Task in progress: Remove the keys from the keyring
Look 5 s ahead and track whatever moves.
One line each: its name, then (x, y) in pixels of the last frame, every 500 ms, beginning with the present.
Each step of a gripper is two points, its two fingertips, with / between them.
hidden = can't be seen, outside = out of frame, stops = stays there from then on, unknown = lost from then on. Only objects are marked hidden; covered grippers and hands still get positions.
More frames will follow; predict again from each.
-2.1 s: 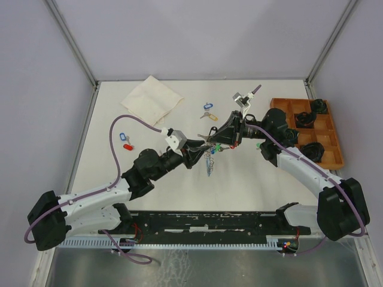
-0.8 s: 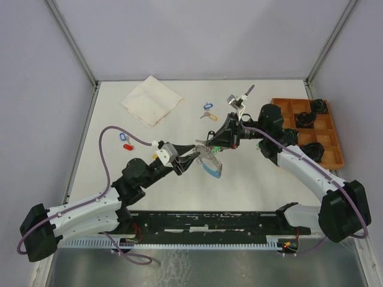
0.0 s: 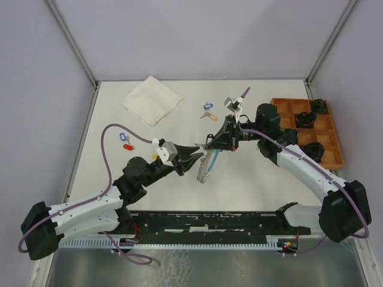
keyring with blue handle and tagged keys: (207, 161) (208, 158) (213, 158) (210, 158) (208, 157) (208, 156) (209, 154) (207, 153) (206, 153) (204, 155) (202, 157)
robot's left gripper: (200, 148)/(203, 152) (201, 149)/(204, 153) (203, 147)/(207, 151) (204, 145)/(207, 149) (206, 148)/(206, 148) (207, 149)/(207, 149) (209, 150)/(209, 150) (208, 153)/(208, 153) (207, 155)/(207, 155) (205, 155)/(205, 155) (202, 156)/(202, 156)

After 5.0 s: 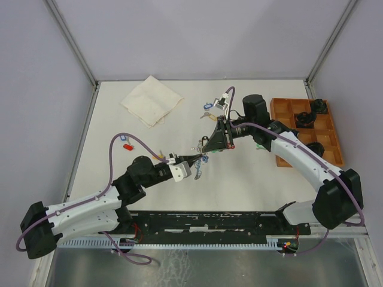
robot's left gripper: (202, 156)/(202, 156) (201, 155)/(201, 155) (199, 153)/(199, 153) (197, 149)/(197, 149) (187, 141)/(196, 151) (195, 141)/(198, 145) (200, 145)/(202, 149) (198, 147)/(201, 153) (201, 148)/(203, 152) (204, 149)/(205, 152) (206, 151)/(206, 151)
robot's right gripper: (203, 149)/(203, 149) (201, 146)/(201, 146) (201, 144)/(201, 144) (202, 140)/(202, 140) stops

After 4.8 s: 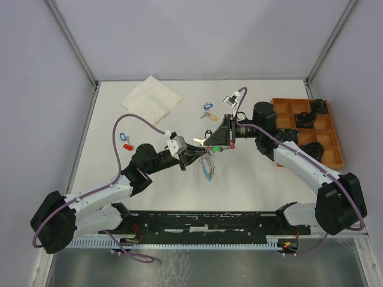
keyring with blue handle and tagged keys: (209, 158) (209, 157) (209, 155) (207, 154) (204, 153) (203, 154) (202, 154) (203, 155) (200, 158) stops
robot's left gripper: (206, 150)/(206, 151) (206, 150)/(206, 150) (204, 148)/(204, 148) (201, 143)/(201, 143) stops
robot's right gripper: (204, 142)/(204, 142) (205, 141)/(205, 141) (205, 138)/(205, 138) (204, 137)/(204, 137) (205, 138)/(206, 137) (210, 140)/(213, 134) (211, 143)/(212, 139) (207, 141)/(207, 140) (205, 146)/(205, 142) (205, 148)/(205, 145) (203, 147)/(203, 147)

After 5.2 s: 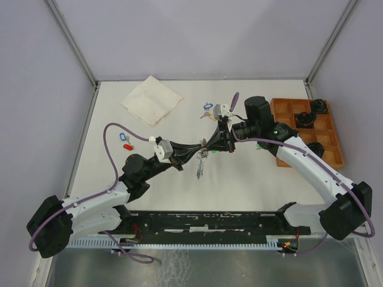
keyring with blue handle and tagged keys: (202, 157) (211, 160) (220, 162) (226, 163) (222, 159) (223, 161) (224, 161) (223, 161) (220, 160) (217, 157) (217, 154)
robot's left gripper: (201, 145)/(201, 145) (186, 140)/(192, 151) (192, 147)/(198, 158) (211, 151)/(215, 159) (221, 143)/(224, 148) (224, 143)/(226, 148) (225, 144)/(227, 148) (225, 145)/(225, 145) (222, 144)/(222, 144) (217, 145)/(217, 145) (212, 148)/(212, 148)
robot's right gripper: (204, 148)/(204, 148) (215, 151)/(215, 151) (234, 153)/(234, 153) (236, 143)/(236, 143) (231, 140)/(231, 140) (229, 142)/(229, 142) (229, 142)/(229, 142) (227, 143)/(227, 143) (226, 143)/(225, 141) (240, 142)/(238, 129) (227, 135)/(225, 128)

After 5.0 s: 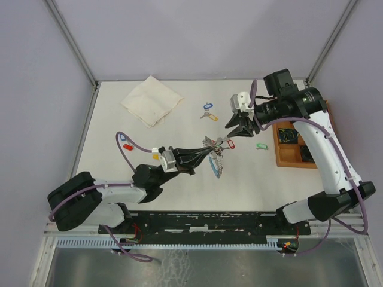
keyring with blue handle and tagged keys: (217, 154) (215, 159) (215, 158) (213, 158) (212, 158) (212, 157) (214, 158) (211, 158) (214, 157) (215, 161) (220, 164)
robot's left gripper: (212, 148)/(212, 148) (212, 149)/(212, 149) (213, 150)/(213, 150) (212, 150)/(212, 150) (210, 148)/(210, 148) (210, 147)/(210, 147) (210, 147)/(210, 147) (211, 148)/(211, 148) (211, 148)/(211, 148) (208, 144)/(212, 151) (206, 147)/(211, 158)
robot's right gripper: (227, 135)/(226, 127) (222, 147)/(220, 141) (219, 151)/(217, 147) (218, 149)/(218, 149) (217, 150)/(217, 150) (219, 148)/(217, 145) (216, 144)/(215, 140) (215, 149)/(213, 143) (213, 146)/(213, 146) (214, 151)/(214, 151) (224, 153)/(224, 153)

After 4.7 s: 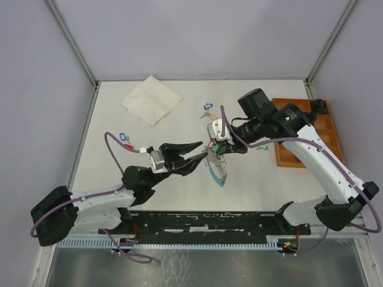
keyring with blue handle and tagged keys: (215, 163) (222, 165) (226, 168) (225, 168) (226, 168) (225, 168) (222, 168) (217, 166) (212, 165) stops
robot's left gripper: (203, 143)/(207, 152) (212, 150)/(216, 159) (218, 152)/(220, 157) (221, 151)/(223, 155) (223, 151)/(224, 154) (224, 153)/(224, 154) (223, 154)/(223, 154) (214, 158)/(214, 158) (207, 156)/(207, 156) (205, 155)/(205, 155) (209, 156)/(209, 156)
robot's right gripper: (217, 153)/(217, 153) (226, 153)/(226, 153) (226, 152)/(226, 152) (226, 153)/(226, 153) (225, 153)/(225, 153) (225, 152)/(225, 152) (224, 154)/(223, 152) (226, 147)/(224, 137) (214, 146)/(212, 138) (217, 156)/(214, 151) (217, 172)/(214, 168)

